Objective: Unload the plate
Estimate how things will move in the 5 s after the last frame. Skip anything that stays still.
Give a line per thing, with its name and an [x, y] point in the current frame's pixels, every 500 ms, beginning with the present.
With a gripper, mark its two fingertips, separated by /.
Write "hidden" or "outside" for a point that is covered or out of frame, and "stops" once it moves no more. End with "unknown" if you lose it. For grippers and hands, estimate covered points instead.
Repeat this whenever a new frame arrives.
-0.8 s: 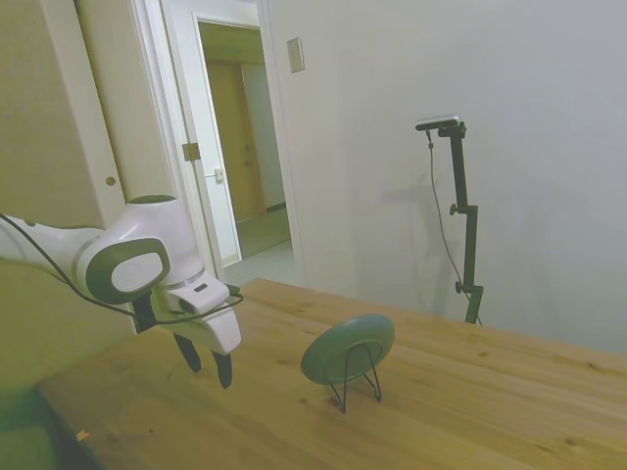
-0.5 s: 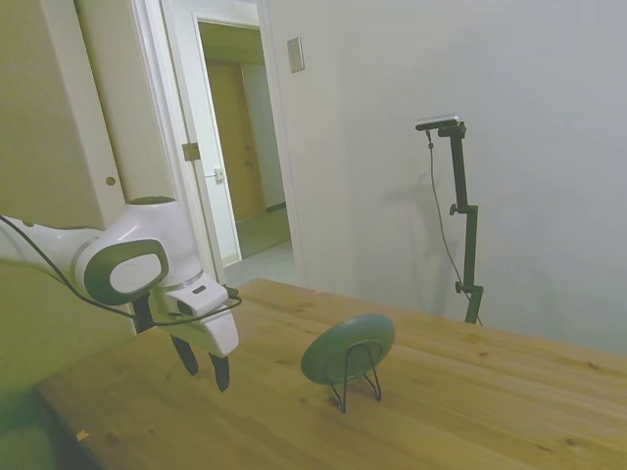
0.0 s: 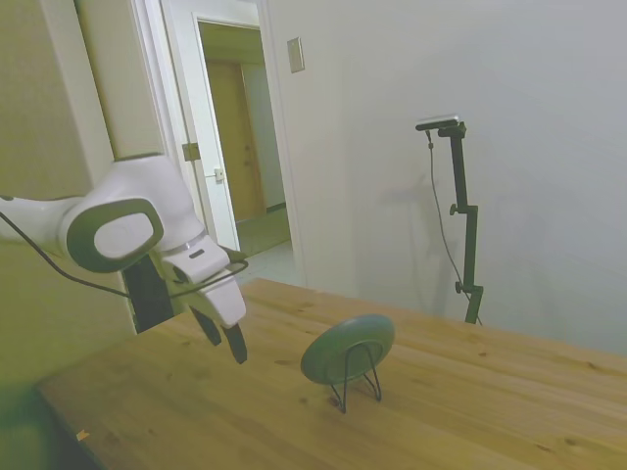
green plate: [348, 350] [348, 350] [348, 350] [348, 350] [348, 350] [348, 350] [348, 350] [348, 350] [350, 351] [351, 349] [346, 329]
gripper: [244, 356]/[221, 339] [316, 328]/[293, 307] [375, 322]/[348, 302] [370, 300]/[347, 284] [363, 312]/[343, 303] [370, 327]/[348, 321] [376, 332]/[353, 328] [374, 333]/[359, 331] [372, 334]/[366, 333] [370, 333]/[370, 333] [374, 312]/[374, 312]

